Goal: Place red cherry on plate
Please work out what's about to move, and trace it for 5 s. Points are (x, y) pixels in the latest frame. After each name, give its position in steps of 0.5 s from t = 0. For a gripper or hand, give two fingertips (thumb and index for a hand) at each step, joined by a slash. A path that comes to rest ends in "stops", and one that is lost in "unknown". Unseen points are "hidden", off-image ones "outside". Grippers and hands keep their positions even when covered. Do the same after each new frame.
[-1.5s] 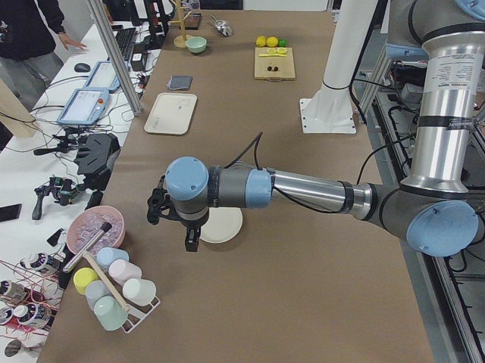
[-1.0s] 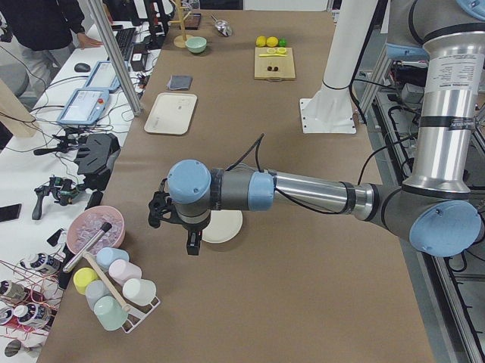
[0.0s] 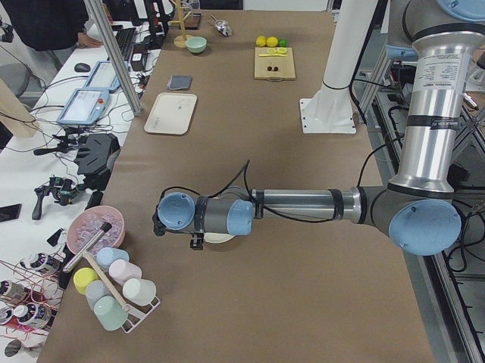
round cream plate: (220, 224) (219, 220) (218, 217) (219, 216) (219, 215) (218, 207) (211, 173) (204, 139) (208, 116) (214, 107) (221, 110)
robot's left gripper: (202, 241)/(204, 214) (199, 249)/(202, 224) (201, 251)/(205, 229) (204, 252)/(208, 231) (207, 248)/(210, 238) (210, 239)/(210, 236) (205, 216)/(205, 215) (195, 167)/(195, 165) (207, 133)/(207, 132) (226, 115)/(226, 114) (228, 119)/(228, 119)

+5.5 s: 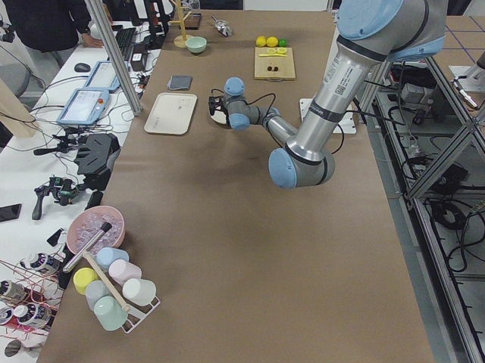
dark red cherry pair: (273, 69) (273, 69) (273, 69) (273, 69) (273, 69) (273, 69) (273, 69) (273, 69) (273, 68) (270, 65) (262, 55)
robot's left gripper: (228, 126)/(227, 120) (222, 128)/(221, 112) (206, 145)/(206, 126) (198, 179)/(200, 157) (196, 200)/(199, 177) (197, 203)/(200, 180) (201, 204)/(203, 180) (202, 203)/(205, 179) (200, 198)/(203, 175) (197, 193)/(200, 169) (196, 190)/(199, 167)
robot's right gripper: outside outside outside (237, 10)/(238, 5) (252, 40)/(252, 33) (268, 62)/(268, 54) (270, 65)/(270, 56) (269, 67)/(268, 59) (268, 66)/(268, 62) (267, 64)/(267, 64) (259, 51)/(259, 51)

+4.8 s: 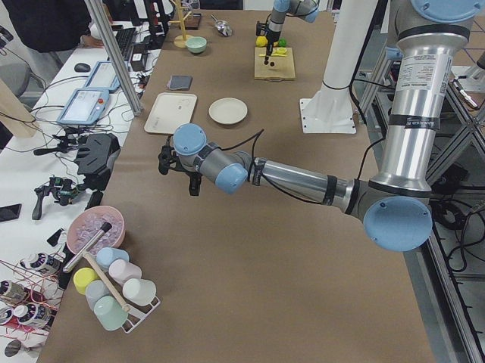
dark red cherry pair: (269, 63) (253, 43) (240, 43) (227, 57) (227, 85) (229, 102) (233, 107) (236, 112) stops
robot's left gripper: (196, 191)/(200, 168) (195, 191)/(198, 168) (193, 197)/(196, 173) (192, 200)/(194, 177) (191, 202)/(193, 178) (189, 204)/(191, 181) (189, 204)/(191, 181) (188, 204)/(191, 181) (189, 204)/(191, 181) (192, 216)/(196, 192) (191, 236)/(196, 210)
robot's right gripper: (264, 59)/(264, 59) (250, 37)/(250, 37) (229, 27)/(229, 27) (220, 50)/(220, 49) (219, 85)/(219, 85) (224, 101)/(224, 101) (229, 106)/(229, 106) (230, 108)/(230, 104) (225, 90)/(228, 80) (217, 45)/(218, 36) (222, 14)/(221, 7)

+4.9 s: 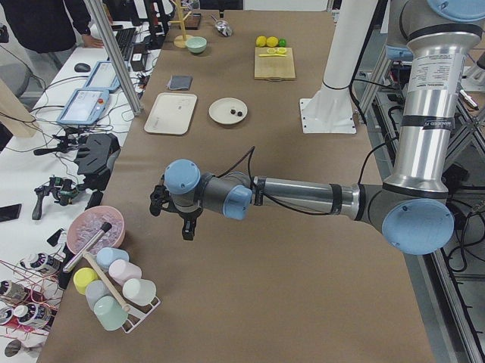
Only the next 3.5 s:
human hand: (92, 45)/(102, 45) (77, 40)/(82, 43) (64, 36)/(61, 42) outside outside outside outside outside
robot's left gripper: (191, 234)/(196, 209) (199, 222)/(203, 196) (209, 198)/(210, 174) (213, 188)/(212, 165) (214, 194)/(216, 171) (211, 201)/(213, 178) stops
robot's right gripper: (221, 17)/(220, 10) (230, 2)/outside outside outside outside stops

